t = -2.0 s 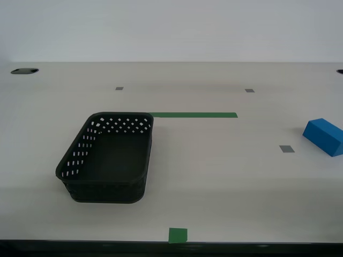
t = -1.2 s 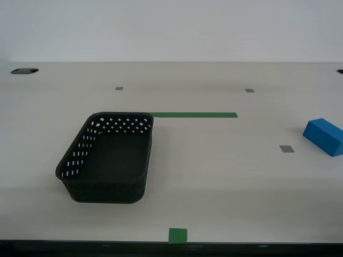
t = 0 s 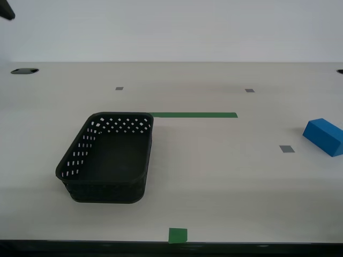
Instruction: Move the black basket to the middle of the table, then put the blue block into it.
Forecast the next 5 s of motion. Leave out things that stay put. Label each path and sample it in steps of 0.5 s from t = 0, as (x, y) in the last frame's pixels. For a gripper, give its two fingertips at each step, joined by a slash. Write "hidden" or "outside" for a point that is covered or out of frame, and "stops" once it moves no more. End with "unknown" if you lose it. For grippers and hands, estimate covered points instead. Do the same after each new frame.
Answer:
black perforated basket: (108, 157) (108, 157) (108, 157) (108, 157) (108, 157) (107, 157) (111, 151) (136, 116) (167, 89) (183, 100) (180, 109)
left gripper: (11, 20)/(14, 17) (37, 85)/(41, 82) (47, 114)/(57, 109) (48, 135)/(79, 124) (64, 145)/(90, 136) (79, 148)/(89, 144) (86, 138)/(90, 137) (112, 104)/(115, 103) (145, 76)/(148, 75) (161, 84)/(165, 83) (155, 83)/(170, 82)

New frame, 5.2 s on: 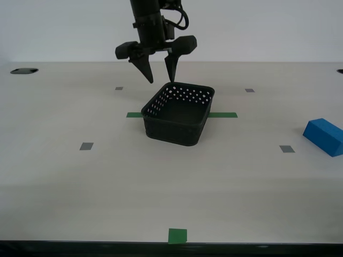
blue block: (326, 137) (326, 137) (326, 137) (326, 137) (311, 118) (282, 79) (246, 53) (203, 56) (177, 61) (194, 109) (196, 112)
left gripper: (152, 83)/(172, 82) (143, 34)/(158, 34) (125, 29)/(138, 30) (121, 28)/(134, 29) (121, 28)/(134, 29) (122, 27)/(135, 28) (123, 25)/(136, 26) (124, 24)/(137, 25) (125, 22)/(137, 23) stops
right gripper: outside outside (320, 127)/(342, 124) (319, 136)/(340, 131) (302, 126)/(323, 121) (271, 87)/(293, 85) (234, 60)/(256, 61) (192, 62)/(212, 65) (166, 67)/(185, 71) (168, 75)/(194, 83) (196, 68)/(222, 65)

